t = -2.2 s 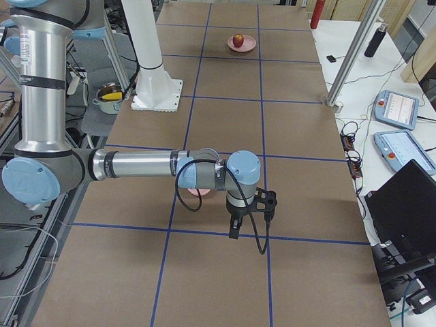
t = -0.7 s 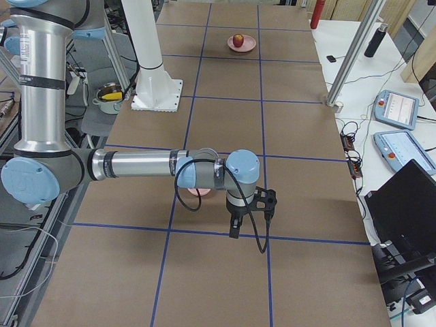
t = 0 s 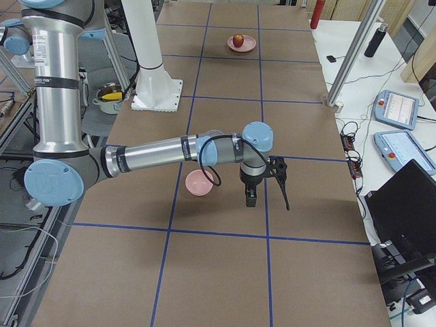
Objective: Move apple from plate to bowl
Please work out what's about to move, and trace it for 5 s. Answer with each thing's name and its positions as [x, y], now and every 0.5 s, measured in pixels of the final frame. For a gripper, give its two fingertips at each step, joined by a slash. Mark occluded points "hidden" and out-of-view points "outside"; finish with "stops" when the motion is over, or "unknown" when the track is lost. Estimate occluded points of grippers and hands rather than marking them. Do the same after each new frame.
pink bowl: [199, 183] [199, 183] [199, 183] [199, 183] [199, 183] hidden hidden hidden [204, 169] [223, 141] hidden
robot's left gripper: outside outside outside outside outside outside outside outside outside/[252, 0] [249, 8]/[250, 14] [245, 19]/[246, 25]
robot's right gripper: [247, 183]/[249, 205] [248, 152]/[249, 172] [233, 159]/[236, 178] [220, 167]/[224, 186] [212, 174]/[217, 193] [207, 180]/[213, 199] [202, 180]/[208, 197] [203, 187]/[204, 189] [212, 176]/[212, 177] [229, 150]/[229, 151] [241, 126]/[241, 127]

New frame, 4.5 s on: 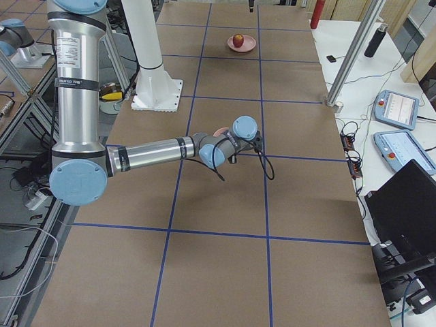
pink bowl: [224, 139] hidden hidden hidden hidden hidden hidden [243, 87] [248, 87] [252, 91] [254, 94]
robot's left gripper: [249, 9]/[249, 15] [244, 20]/[246, 26] [241, 28]/[242, 35] [238, 32]/[238, 39] [237, 34]/[237, 42] [237, 37]/[237, 44] [237, 37]/[236, 43] [236, 31]/[237, 38] [238, 31]/[238, 38] stops
robot's right gripper: [230, 148]/[230, 149] [242, 124]/[242, 125] [249, 109]/[249, 109] [248, 104]/[248, 105] [245, 103]/[245, 104] [244, 99]/[244, 100] [241, 99]/[241, 100] [241, 95]/[241, 96] [247, 94]/[247, 94] [250, 99]/[250, 99] [254, 99]/[254, 101]

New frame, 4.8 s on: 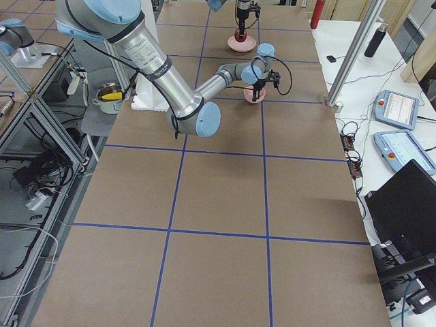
red apple: [240, 35] [244, 44] [248, 53] [250, 64] [252, 75] [254, 83] [255, 91] [255, 93] stops
robot's left gripper: [239, 32]/[239, 39] [242, 35]/[243, 42] [246, 50]/[249, 57] [248, 65]/[252, 71] [250, 75]/[255, 82] [253, 83]/[257, 90] [252, 88]/[256, 96] [251, 88]/[256, 97] [254, 77]/[258, 85] [259, 47]/[260, 55] [262, 21]/[262, 29]
robot's right gripper: [253, 100]/[253, 100] [259, 94]/[259, 102] [269, 96]/[269, 109] [272, 119]/[274, 132] [275, 140]/[279, 155] [276, 151]/[281, 166] [274, 155]/[278, 171] [271, 158]/[275, 174] [263, 165]/[268, 181] [258, 184]/[262, 203] [257, 192]/[258, 213]

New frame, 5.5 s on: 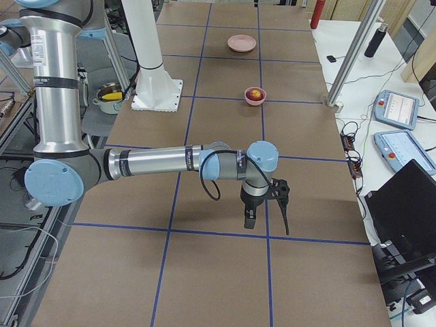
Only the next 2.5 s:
robot's left gripper: [257, 1]/[255, 8] outside/[250, 2] outside/[247, 1] stops

